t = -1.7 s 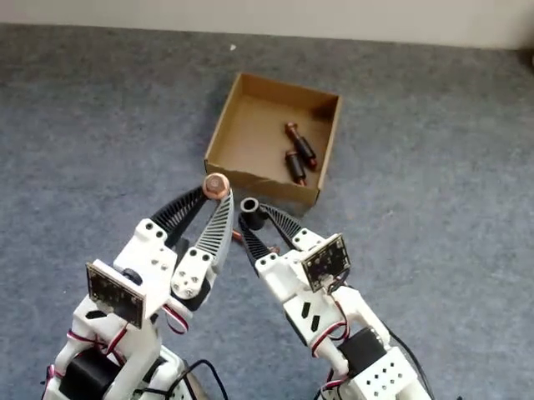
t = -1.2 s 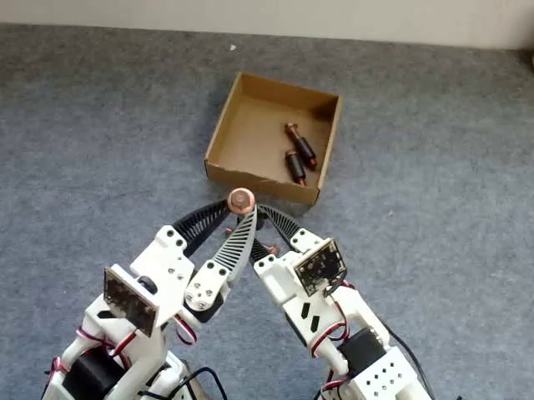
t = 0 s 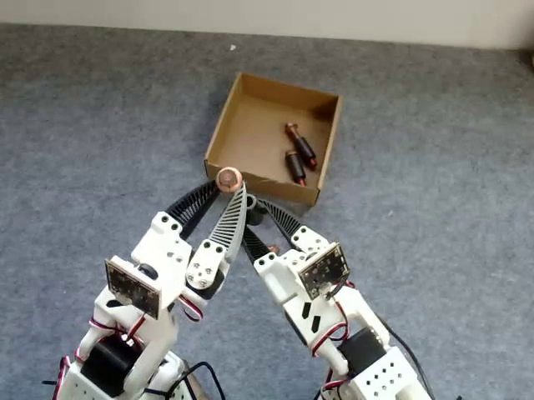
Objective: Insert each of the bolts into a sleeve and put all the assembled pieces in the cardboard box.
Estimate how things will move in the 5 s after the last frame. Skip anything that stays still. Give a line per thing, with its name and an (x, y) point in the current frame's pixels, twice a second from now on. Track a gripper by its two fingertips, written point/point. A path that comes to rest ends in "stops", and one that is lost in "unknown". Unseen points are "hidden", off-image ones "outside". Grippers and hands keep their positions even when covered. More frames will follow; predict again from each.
copper bolt: (233, 190) (236, 191) (245, 197) (254, 205) (273, 214) (292, 219) (294, 186) (289, 154) (289, 170) stops
black sleeve: (253, 210) (254, 211) (252, 211) (258, 209) (272, 214) (290, 220) (293, 185) (286, 151) (282, 169) (283, 172) (283, 175)
left gripper: (219, 181)/(244, 185) (221, 182)/(246, 186) (232, 188)/(255, 193) (236, 200)/(261, 209) (201, 213)/(225, 223) (142, 230)/(166, 232) (135, 242)/(159, 248) stops
right gripper: (242, 219)/(259, 199) (243, 220)/(259, 200) (243, 219)/(261, 200) (249, 213)/(270, 197) (261, 213)/(285, 204) (278, 217)/(301, 212) (280, 183)/(303, 179) (276, 150)/(299, 146) (280, 182)/(303, 179) (289, 224)/(313, 223) (298, 266)/(324, 267)

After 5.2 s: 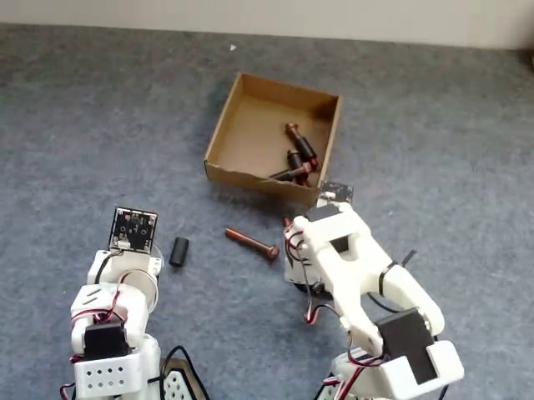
left gripper: (135, 242)/(159, 248) (135, 242)/(159, 248) (135, 242)/(159, 248) (135, 242)/(159, 248) (137, 242)/(159, 249) (172, 223)/(189, 252) (202, 217)/(208, 249) (228, 214)/(226, 247) (240, 222)/(237, 247) (252, 231)/(248, 248) (239, 216)/(242, 229)
right gripper: (302, 283)/(328, 285) (308, 282)/(328, 288) (314, 282)/(328, 292) (312, 278)/(330, 281) (316, 276)/(335, 275) (342, 258)/(360, 263) (343, 260)/(362, 265) (345, 261)/(363, 266) (347, 261)/(366, 266) (350, 261)/(368, 266) (339, 248)/(359, 251)

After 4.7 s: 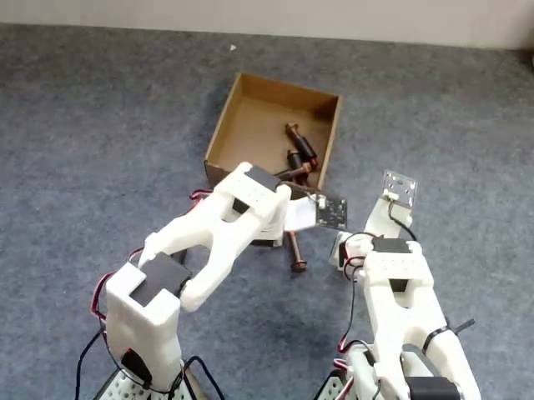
copper bolt: hidden hidden hidden hidden (205, 174) (207, 176) (205, 182) (204, 195) (210, 204) (228, 218) (258, 226)
black sleeve: hidden (337, 228) (306, 227) (255, 224) (222, 225) (220, 230) (221, 231) (221, 230) (221, 230) (227, 227) (256, 228)
left gripper: (257, 234)/(252, 248) (227, 203)/(235, 216) (209, 184)/(224, 192) (199, 171)/(215, 174) (196, 166)/(213, 165) (200, 166)/(216, 167) (195, 172)/(213, 172) (189, 189)/(211, 187) (195, 200)/(219, 200) (217, 210)/(247, 218) (162, 222)/(205, 228)
right gripper: (350, 261)/(369, 266) (332, 239)/(353, 241) (294, 230)/(316, 226) (244, 231)/(264, 219) (213, 234)/(230, 215) (212, 240)/(227, 217) (212, 241)/(228, 219) (212, 241)/(228, 219) (214, 241)/(229, 218) (222, 237)/(240, 214) (245, 227)/(266, 217)

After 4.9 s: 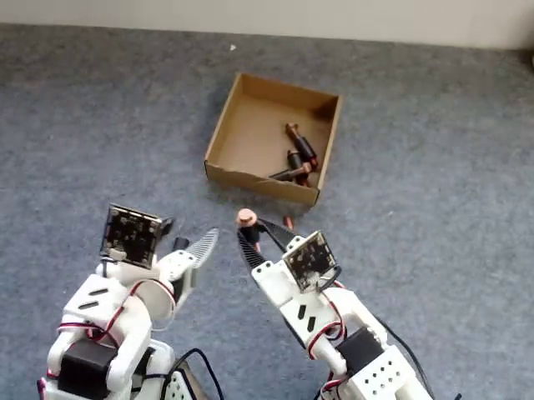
copper bolt: (251, 231) (285, 208) (279, 147) (254, 144) (245, 142) (237, 141) (230, 139) stops
black sleeve: (249, 233) (284, 208) (279, 143) (255, 133) (247, 133) (239, 132) (233, 132) stops
copper bolt with black sleeve: (302, 146) (302, 146) hidden hidden hidden hidden (313, 143) stops
left gripper: (174, 218)/(218, 229) (113, 235)/(155, 226) (92, 235)/(134, 221) (73, 237)/(116, 219) (65, 239)/(106, 219) (57, 241)/(95, 219) (50, 243)/(87, 218) (49, 242)/(86, 217) (48, 241)/(85, 214) (53, 239)/(90, 213) (64, 233)/(101, 211)
right gripper: (239, 231)/(259, 220) (271, 209)/(294, 203) (270, 152)/(290, 147) (277, 151)/(312, 144) (237, 190)/(270, 183) (197, 229)/(229, 223) (163, 261)/(194, 254) (159, 260)/(187, 252) (165, 254)/(184, 250) (188, 241)/(207, 238) (234, 214)/(254, 211)

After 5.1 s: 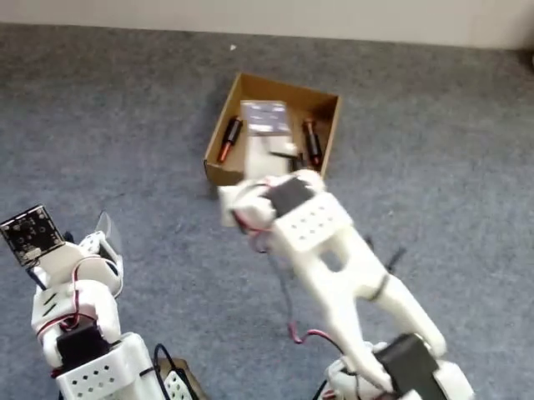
copper bolt: hidden (294, 245) (297, 245) (272, 249) (257, 252) (257, 252) (257, 252) (257, 252) (252, 248) (233, 235) (205, 243)
black sleeve: hidden hidden hidden hidden (286, 224) (345, 217) (364, 214) stops
left gripper: (66, 232)/(103, 211) (69, 233)/(108, 214) (69, 233)/(108, 214) (69, 233)/(108, 214) (85, 234)/(123, 219) (158, 235)/(198, 246) (207, 228)/(242, 240) (236, 242)/(264, 252) (244, 243)/(260, 250) (227, 227)/(244, 229) (200, 227)/(227, 217)
right gripper: (243, 208)/(263, 206) (299, 239)/(318, 236) (305, 242)/(324, 239) (271, 244)/(290, 239) (277, 230)/(297, 223) (333, 220)/(355, 224) (351, 215)/(374, 223) stops

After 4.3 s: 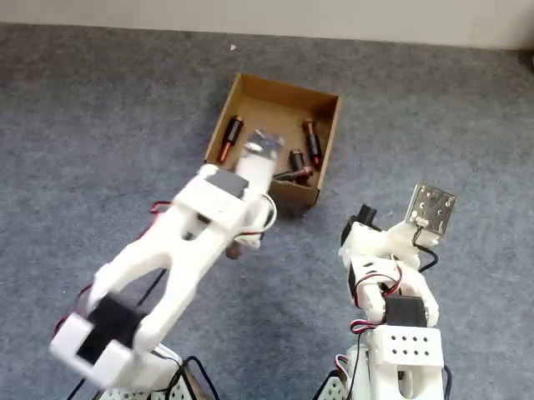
copper bolt: (244, 232) (216, 240) (189, 248) (178, 251) (178, 251) (178, 251) (178, 250) hidden hidden (192, 183) (194, 165)
black sleeve: (365, 217) (365, 217) (365, 217) (365, 217) (365, 216) (365, 214) (365, 213) (365, 213) (341, 216) (302, 222) (259, 208)
left gripper: (237, 227)/(250, 233) (211, 227)/(234, 222) (185, 227)/(218, 210) (156, 228)/(191, 219) (157, 227)/(176, 247) (175, 229)/(180, 265) (182, 238)/(182, 262) (180, 233)/(180, 248) (180, 206)/(189, 215) (184, 171)/(203, 170) (184, 152)/(206, 150)
right gripper: (352, 218)/(375, 226) (352, 218)/(375, 226) (352, 218)/(375, 226) (352, 218)/(375, 226) (352, 217)/(374, 225) (351, 215)/(374, 223) (351, 214)/(374, 222) (351, 214)/(374, 222) (329, 218)/(351, 222) (291, 224)/(313, 223) (249, 214)/(270, 206)

